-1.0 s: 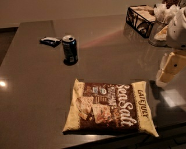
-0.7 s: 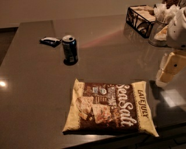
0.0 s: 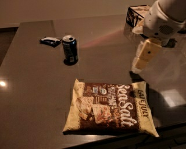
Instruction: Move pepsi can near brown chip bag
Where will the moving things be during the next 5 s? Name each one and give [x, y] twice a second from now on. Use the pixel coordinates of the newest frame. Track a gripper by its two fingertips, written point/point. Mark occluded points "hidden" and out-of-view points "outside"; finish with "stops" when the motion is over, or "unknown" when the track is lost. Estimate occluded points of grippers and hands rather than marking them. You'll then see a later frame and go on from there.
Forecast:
blue pepsi can: [70, 49] [70, 49] [70, 49] [70, 49] [70, 49] [70, 49] [70, 49] [75, 48] [84, 48] [92, 56] [97, 66]
robot gripper: [134, 71]/[133, 31] [111, 60]/[114, 25] [87, 52]/[95, 21] [76, 52]/[86, 24] [68, 54]/[79, 28] [64, 54]/[73, 32] [65, 51]/[70, 39] [69, 50]/[74, 38] [78, 50]/[83, 38] [86, 58]/[91, 45] [92, 67]/[97, 53]

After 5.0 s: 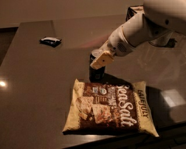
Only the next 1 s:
blue pepsi can: [97, 66] [100, 69] [101, 70]
robot gripper: [92, 67]/[97, 53] [95, 70]/[99, 56] [96, 72]/[101, 58]

